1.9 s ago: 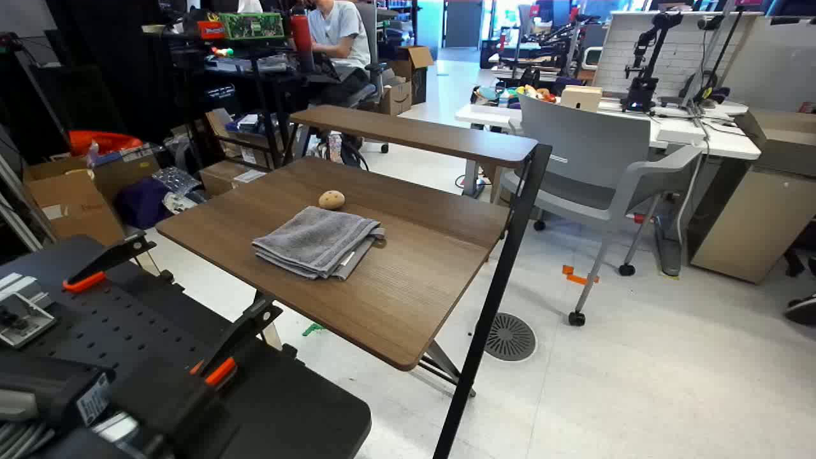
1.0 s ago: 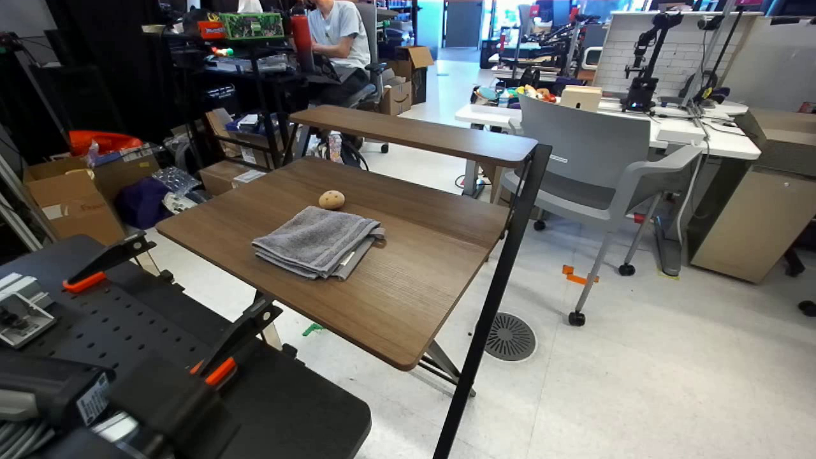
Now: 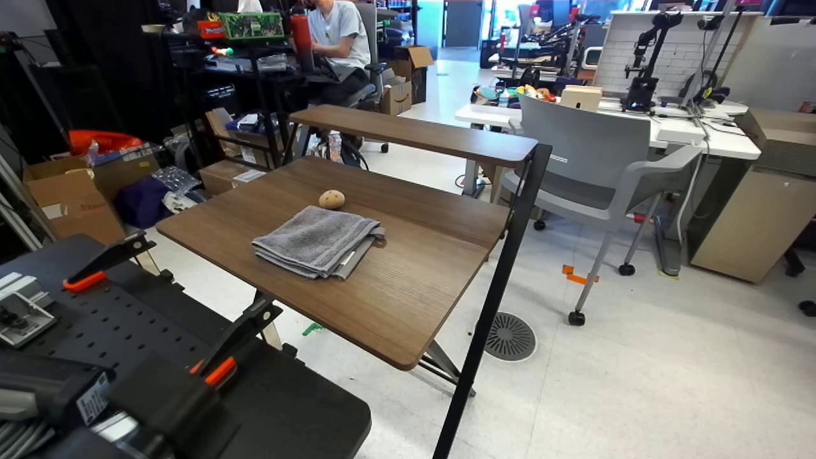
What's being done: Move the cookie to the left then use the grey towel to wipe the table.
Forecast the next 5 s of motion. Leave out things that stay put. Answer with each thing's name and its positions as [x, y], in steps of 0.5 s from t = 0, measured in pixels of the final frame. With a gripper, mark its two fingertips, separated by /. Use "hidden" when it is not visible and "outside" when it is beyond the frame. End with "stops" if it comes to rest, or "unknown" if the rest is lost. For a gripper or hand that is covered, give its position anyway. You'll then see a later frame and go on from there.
gripper: outside [299, 86]/[279, 73] [304, 88]/[285, 74] [352, 134]/[333, 119] [333, 158]/[310, 141] [344, 158]/[321, 142] [371, 165]/[344, 150] [368, 177]/[337, 162] [336, 175]/[308, 160] [307, 182]/[287, 172] [310, 180]/[290, 172]

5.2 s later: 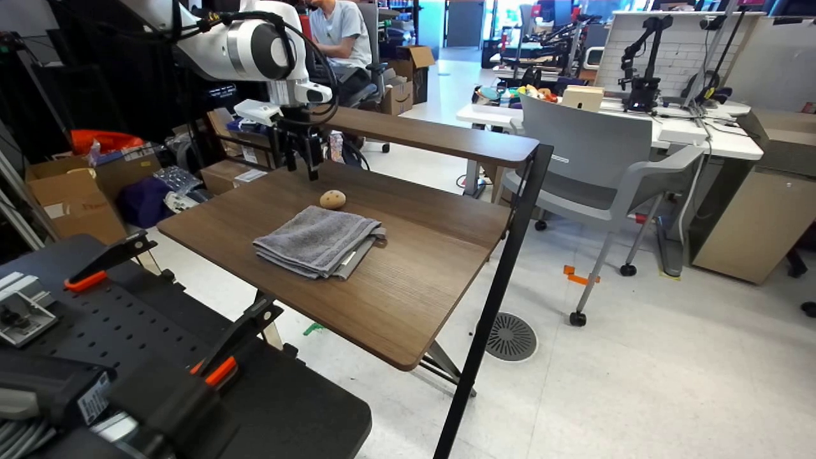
tan round cookie: [331, 199] [331, 199] [330, 200] [328, 201] [325, 201] [321, 201] [317, 199] [316, 188] [313, 178] [297, 171] [302, 176]
gripper: [314, 179]/[294, 171] [319, 173]/[299, 166] [339, 190]/[322, 182] [341, 201]/[325, 193] [336, 186]/[320, 178] [325, 188]/[309, 179] [327, 213]/[312, 202] [329, 203]/[320, 197] [313, 184]/[310, 182] [298, 178]/[295, 177] [305, 182]/[299, 178]

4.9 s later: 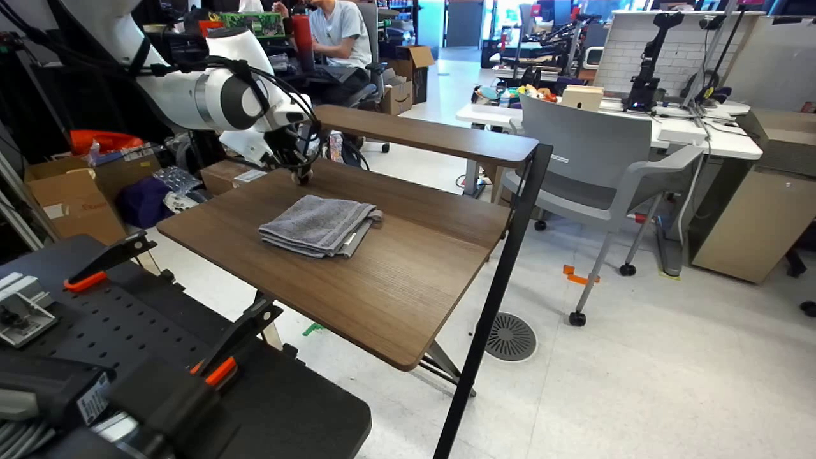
folded grey towel: [321, 226] [321, 226] [321, 226] [321, 232] [320, 239] [353, 245] [391, 251] [420, 251] [411, 223] [402, 222] [388, 217]
gripper: [305, 181]/[300, 179] [306, 179]/[292, 171] [310, 169]/[289, 156] [327, 228]/[315, 214] [324, 241]/[315, 227] [329, 248]/[327, 230] [394, 276]/[402, 249] [407, 265]/[426, 236] [410, 203]/[431, 176] [412, 226]/[436, 201] [383, 216]/[403, 192]

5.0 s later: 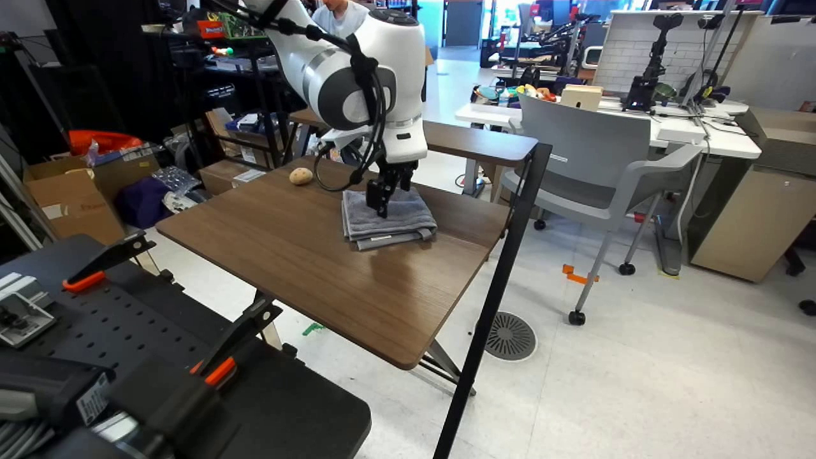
folded grey towel: [388, 217] [389, 217] [390, 217] [348, 227] [279, 216] [258, 219] [325, 248] [383, 271] [411, 261] [428, 235] [360, 228]
gripper: [383, 216]/[403, 192] [364, 230]/[384, 207] [372, 242]/[391, 219] [338, 257]/[351, 238] [268, 240]/[273, 225] [257, 238]/[257, 227] [328, 266]/[335, 252] [367, 301]/[382, 285] [387, 293]/[412, 276] [416, 262]/[439, 242] [382, 245]/[397, 226]

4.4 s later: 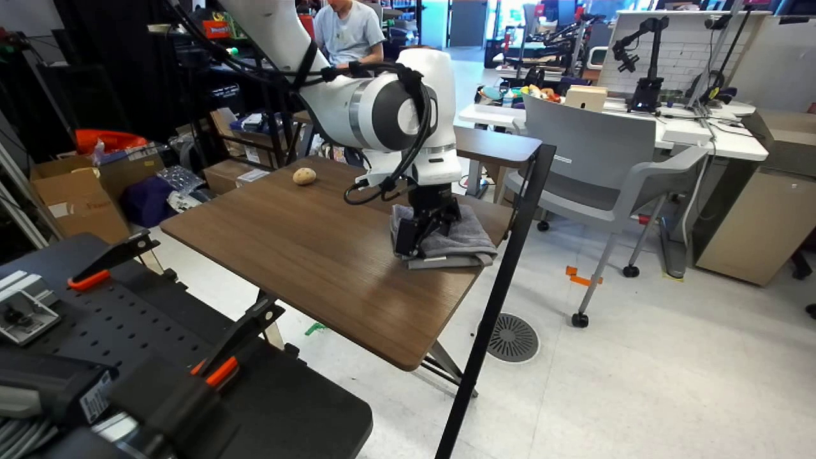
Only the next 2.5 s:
folded grey towel: [441, 236] [373, 229] [306, 223] [241, 217] [229, 222] [218, 227]
gripper: [416, 269]/[441, 249] [392, 246]/[408, 226] [327, 248]/[337, 229] [236, 244]/[241, 229] [232, 215]/[228, 211] [227, 177]/[221, 173]

